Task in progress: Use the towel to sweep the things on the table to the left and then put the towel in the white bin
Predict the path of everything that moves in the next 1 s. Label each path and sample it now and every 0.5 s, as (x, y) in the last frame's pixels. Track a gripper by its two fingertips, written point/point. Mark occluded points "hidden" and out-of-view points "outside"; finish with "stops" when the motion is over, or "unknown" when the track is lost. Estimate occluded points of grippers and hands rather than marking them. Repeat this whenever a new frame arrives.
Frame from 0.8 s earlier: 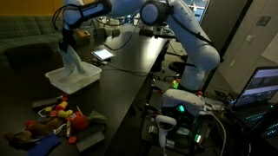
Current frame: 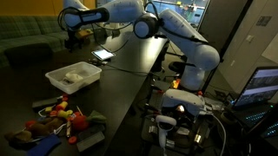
gripper: (80, 48)/(72, 52) (94, 36)/(87, 38) (106, 33)/(100, 33)

